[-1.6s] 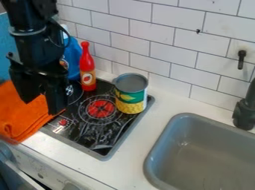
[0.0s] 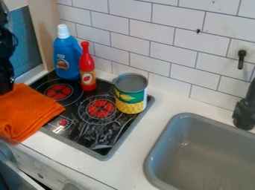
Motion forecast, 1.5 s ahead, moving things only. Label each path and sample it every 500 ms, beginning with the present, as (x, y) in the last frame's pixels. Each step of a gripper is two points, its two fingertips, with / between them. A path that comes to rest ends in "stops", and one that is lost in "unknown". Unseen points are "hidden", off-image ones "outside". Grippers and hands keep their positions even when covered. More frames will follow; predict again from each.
orange folded cloth: (23, 112) (23, 112) (28, 114) (39, 121)
black robot gripper: (0, 86)/(5, 94) (0, 104)/(8, 110) (3, 117)/(17, 122) (12, 125)/(33, 129)

